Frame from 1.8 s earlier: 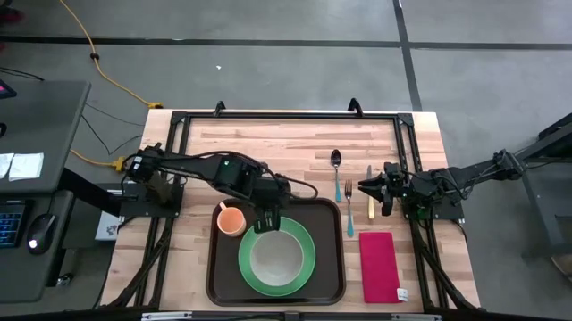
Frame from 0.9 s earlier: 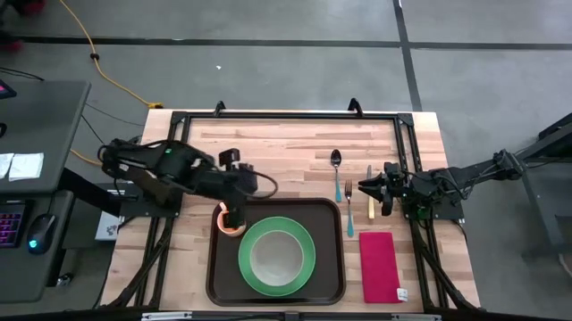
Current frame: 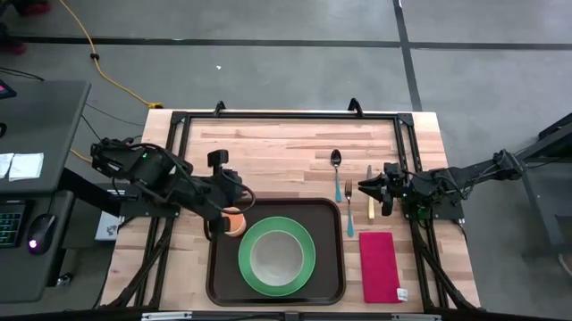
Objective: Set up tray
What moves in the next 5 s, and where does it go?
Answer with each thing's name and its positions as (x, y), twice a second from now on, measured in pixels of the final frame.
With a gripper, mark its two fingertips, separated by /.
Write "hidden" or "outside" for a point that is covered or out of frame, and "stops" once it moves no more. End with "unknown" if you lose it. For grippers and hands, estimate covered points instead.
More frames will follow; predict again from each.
robot's left gripper: (245, 189)/(246, 194) (236, 190)/(236, 195) (234, 203)/(234, 203) (232, 200)/(232, 204) (225, 188)/(225, 193) (219, 186)/(220, 190) (215, 185)/(215, 189) (214, 184)/(213, 189) (214, 188)/(214, 193) (215, 194)/(214, 198) (214, 195)/(213, 199)

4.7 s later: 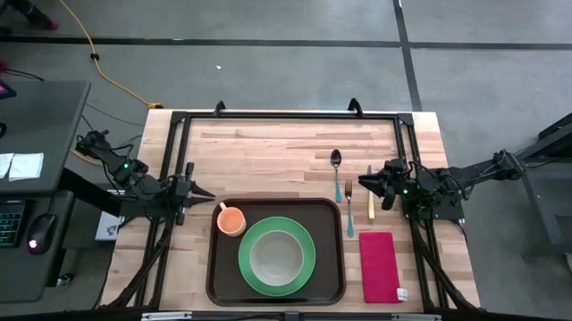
robot's left gripper: (215, 196)/(214, 200) (210, 193)/(210, 197) (210, 195)/(210, 199) (212, 211)/(210, 214) stops
robot's right gripper: (358, 181)/(358, 178) (358, 181)/(358, 178) (358, 180)/(359, 178) (358, 183)/(358, 180) (358, 183)/(358, 180) (358, 185)/(358, 183) (358, 190)/(357, 187) (359, 203)/(359, 201) (364, 214)/(363, 214) stops

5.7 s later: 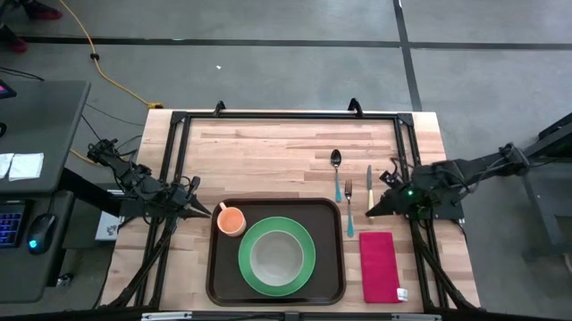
robot's right gripper: (365, 216)/(365, 215) (365, 232)/(367, 231) (369, 253)/(373, 252) (370, 261)/(374, 260) (364, 261)/(368, 260) (361, 258)/(365, 256) (363, 260)/(367, 258) (361, 260)/(368, 258) (358, 261)/(367, 259) (356, 269)/(365, 267) (356, 263)/(364, 261)

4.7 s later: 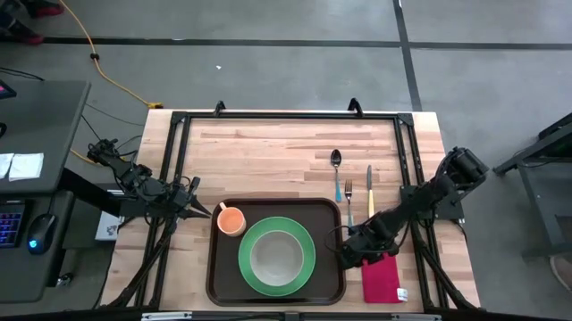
pink folded napkin: (380, 267) (380, 267) (380, 269) (381, 270) (381, 271) (376, 271) (367, 270) (358, 269) (350, 265) (343, 258) (338, 254)
robot's right gripper: (358, 267)/(366, 265) (359, 260)/(367, 258) (359, 259)/(367, 257) (359, 261)/(366, 259) (362, 256)/(365, 255) (364, 259)/(364, 259) (357, 257)/(357, 257) (354, 255)/(354, 255) (344, 252)/(344, 252) (335, 241)/(335, 241) (324, 243)/(324, 243)

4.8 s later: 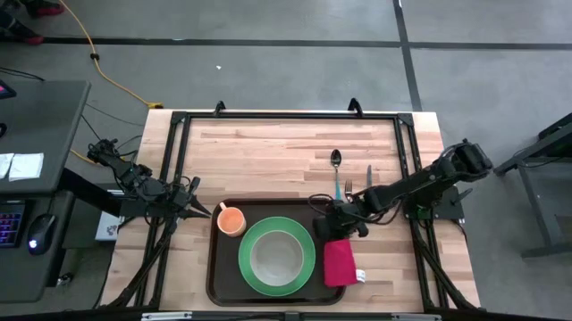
pink folded napkin: (339, 254) (338, 254) (336, 252) (330, 248) stops
robot's right gripper: (326, 240)/(326, 240) (323, 241)/(323, 241) (321, 243)/(321, 243) (317, 238)/(317, 238) (315, 238)/(315, 238) (315, 238)/(315, 238) (313, 237)/(313, 237) (312, 236)/(313, 237) (311, 236)/(312, 236) (312, 237)/(314, 238) (324, 229)/(325, 229)

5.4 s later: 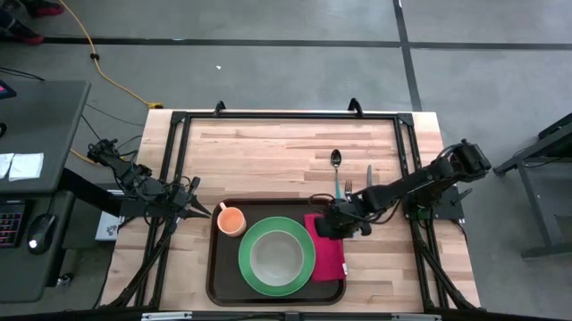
robot's right gripper: (329, 239)/(331, 239) (334, 250)/(335, 249) (327, 256)/(328, 256) (329, 260)/(330, 260) (324, 264)/(325, 264) (322, 260)/(323, 260) (338, 246)/(339, 246) (344, 229)/(346, 229) (352, 221)/(353, 221) (362, 210)/(363, 210) (363, 189)/(364, 189)

